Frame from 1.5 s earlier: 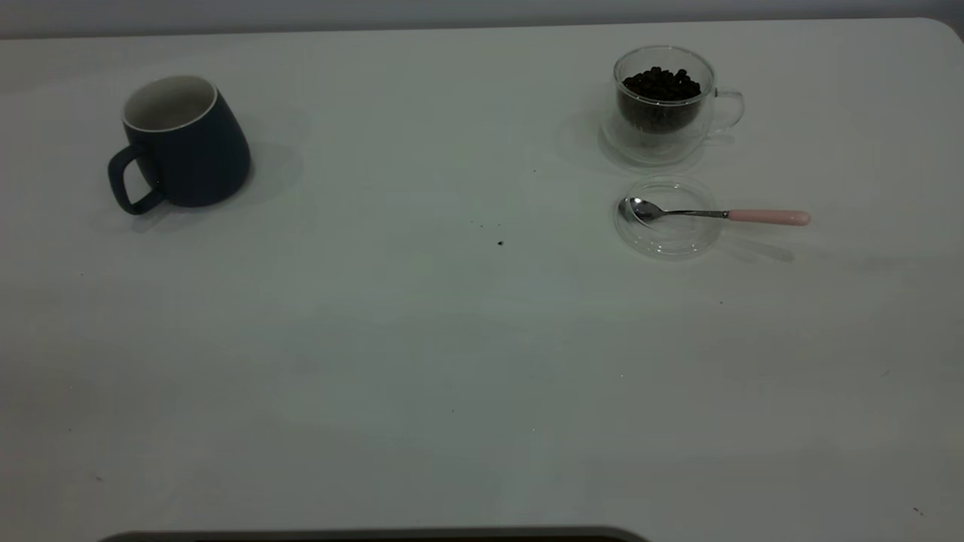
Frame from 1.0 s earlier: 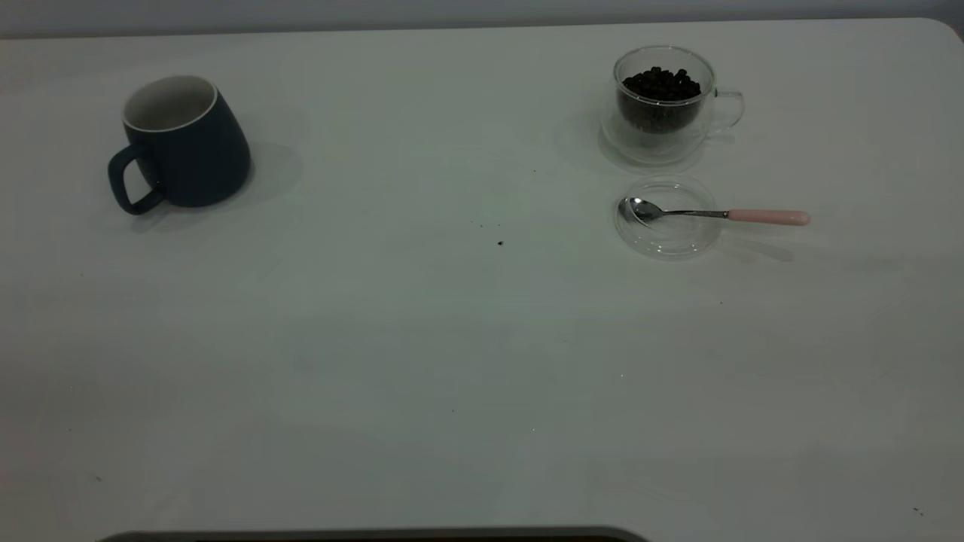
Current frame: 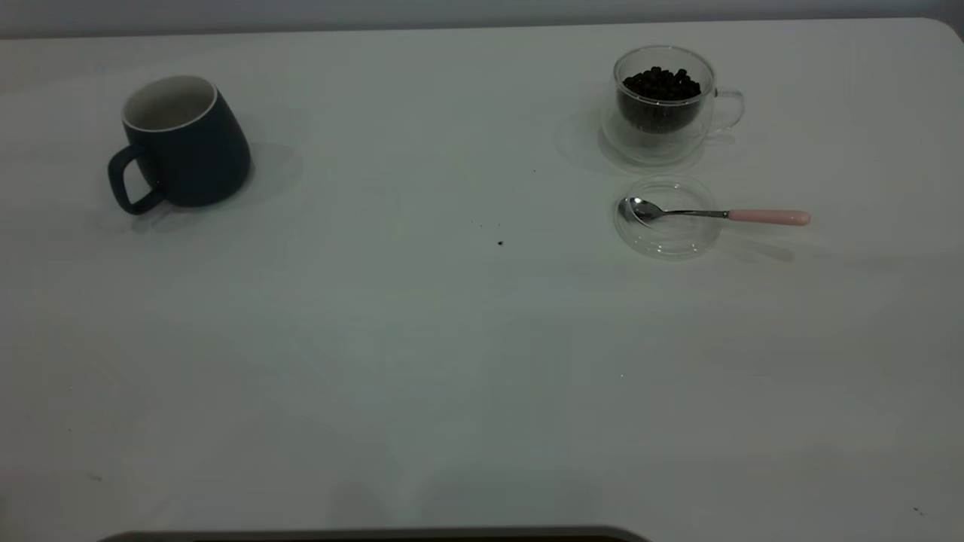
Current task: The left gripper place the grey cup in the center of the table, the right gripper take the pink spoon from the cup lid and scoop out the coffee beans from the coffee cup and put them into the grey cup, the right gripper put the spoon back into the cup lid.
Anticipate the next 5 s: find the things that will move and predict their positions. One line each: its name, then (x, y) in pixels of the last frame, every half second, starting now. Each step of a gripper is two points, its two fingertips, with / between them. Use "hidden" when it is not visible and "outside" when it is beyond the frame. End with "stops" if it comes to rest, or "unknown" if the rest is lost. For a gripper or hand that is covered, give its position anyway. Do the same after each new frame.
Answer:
dark grey mug: (182, 143) (182, 143) (182, 143) (185, 142) (239, 126) (359, 130) (432, 131) (447, 131) stops
robot's left gripper: outside outside outside/(34, 46) (97, 86)/(113, 128) (174, 95)/(183, 140) (295, 108)/(302, 154) (381, 112)/(392, 160) outside outside outside outside

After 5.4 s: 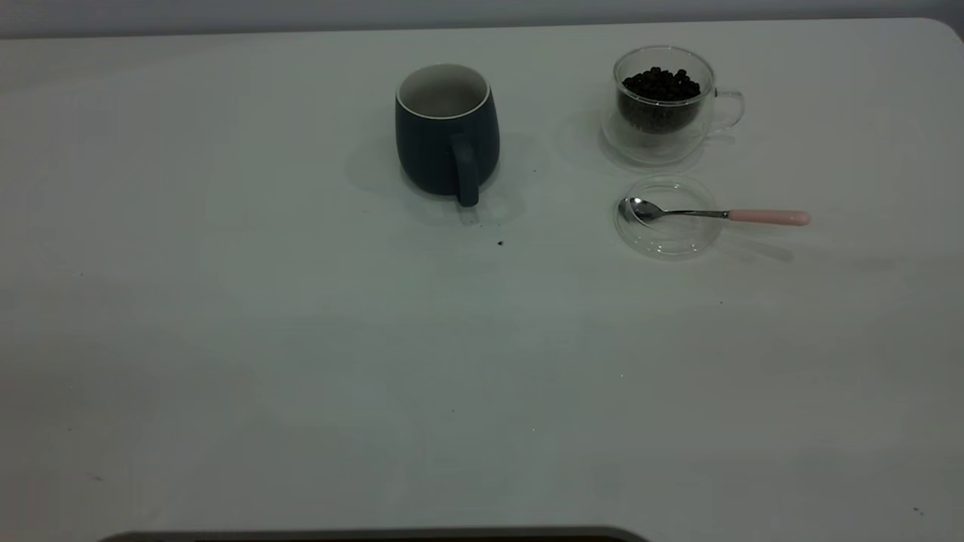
pink-handled spoon: (715, 214) (715, 214) (715, 214) (715, 214) (715, 214) (715, 214) (715, 214) (715, 214) (715, 214) (707, 205) (698, 196)
robot's right gripper: outside outside outside outside outside (837, 6)/(906, 77) (823, 139)/(873, 207) (778, 197)/(816, 259) (753, 187)/(783, 246) (744, 179)/(766, 226) (746, 174)/(755, 195)

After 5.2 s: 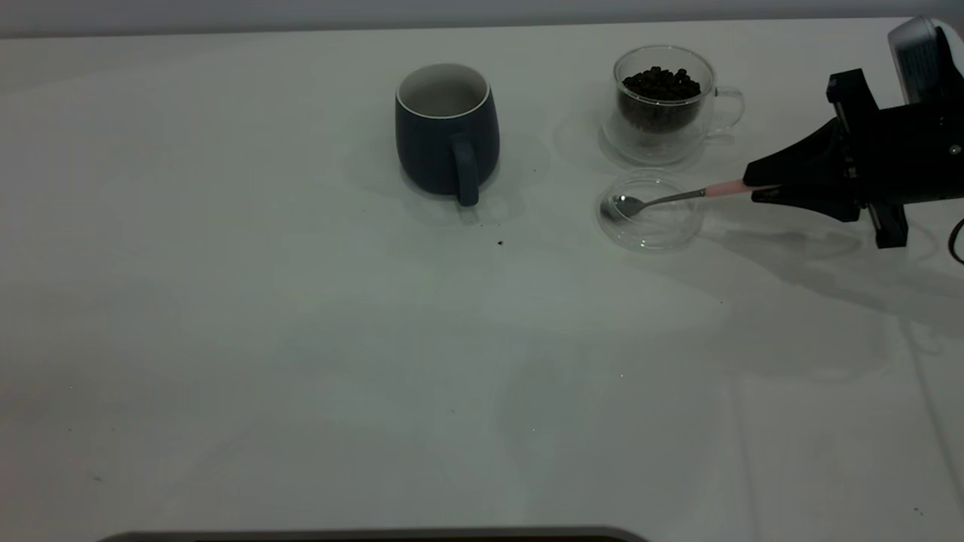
pink-handled spoon: (694, 194) (737, 99) (750, 45) (732, 54) (719, 63) (715, 74) (722, 72) (726, 54) (721, 38) (651, 35) (562, 50)
spoonful of coffee beans: (655, 89) (655, 89) (655, 89) (650, 89) (641, 89) (638, 89) (644, 81) (646, 59) (638, 41) (569, 37) (482, 57)
robot's right gripper: (747, 182)/(751, 191) (797, 75)/(802, 83) (829, 1)/(836, 8) (760, 34)/(767, 39) (744, 53)/(750, 60) (769, 62)/(773, 71) (774, 66)/(776, 76) (791, 48)/(792, 59) (789, 33)/(789, 44) (715, 24)/(715, 36) (598, 36)/(600, 48)

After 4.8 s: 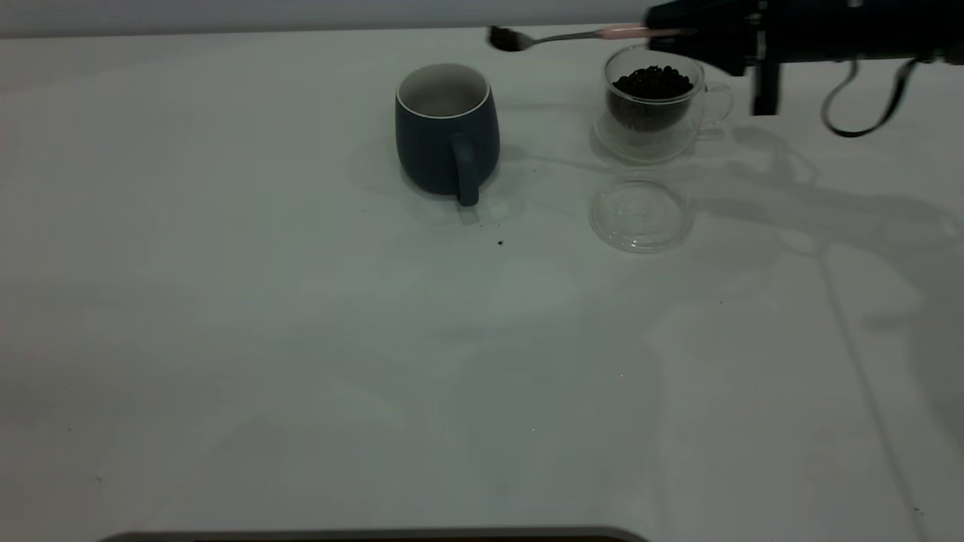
pink-handled spoon: (584, 35) (528, 74) (529, 50) (607, 84) (686, 119) (716, 187) (697, 184) (697, 190) (692, 199) (687, 209) (685, 212)
spoonful of coffee beans: (503, 38) (451, 85) hidden hidden hidden hidden hidden hidden hidden hidden hidden
robot's right gripper: (642, 27)/(644, 39) (580, 59)/(583, 69) (579, 37)/(584, 38) outside (788, 77)/(792, 87) (771, 172)/(776, 182) (747, 171)/(752, 181) (739, 161)/(757, 196) (743, 216)/(782, 264) (902, 45)/outside outside

